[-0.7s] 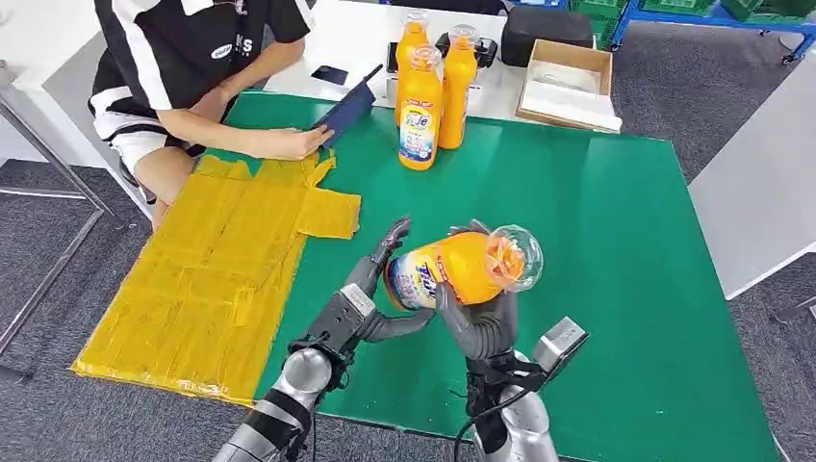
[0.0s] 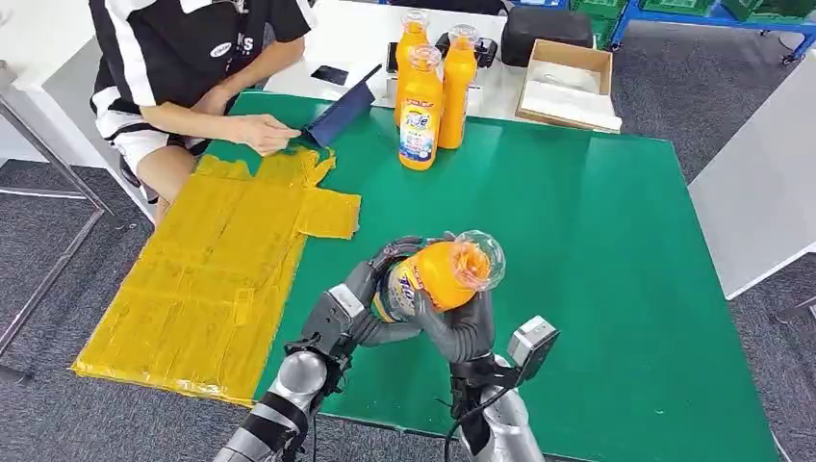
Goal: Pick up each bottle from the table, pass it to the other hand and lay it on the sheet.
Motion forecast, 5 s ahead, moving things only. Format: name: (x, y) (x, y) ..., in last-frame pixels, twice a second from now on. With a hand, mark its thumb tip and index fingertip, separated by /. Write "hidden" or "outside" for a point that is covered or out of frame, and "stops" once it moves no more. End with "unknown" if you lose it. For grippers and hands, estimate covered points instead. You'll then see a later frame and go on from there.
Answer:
orange detergent bottle: (436, 277) (430, 273) (424, 269) (419, 263) (413, 257) (329, 207) (306, 224) (283, 240) (278, 240) (279, 236) (279, 232)
left robot hand: (420, 328)/(422, 240) (413, 326)/(412, 241) (406, 323)/(401, 242) (408, 312)/(395, 237) (412, 299)/(390, 231) (335, 235)/(324, 180) (317, 248)/(305, 194) (298, 262)/(287, 208) (303, 262)/(280, 204) (314, 260)/(275, 196) (332, 274)/(285, 207)
right robot hand: (421, 294)/(453, 235) (411, 303)/(456, 242) (402, 312)/(458, 250) (405, 324)/(467, 236) (412, 336)/(478, 216) (476, 320)/(629, 214) (477, 324)/(621, 214) (479, 328)/(614, 214) (474, 332)/(590, 223) (468, 335)/(563, 235) (466, 344)/(543, 251)
human hand on the left: (288, 128)/(301, 133) (287, 124)/(297, 131) (286, 121)/(293, 129) (292, 131)/(299, 141) (301, 144)/(307, 157) (303, 143)/(311, 153) (303, 143)/(311, 154) (303, 143)/(311, 154) (303, 143)/(311, 154) (303, 143)/(311, 154) (303, 158)/(310, 172)

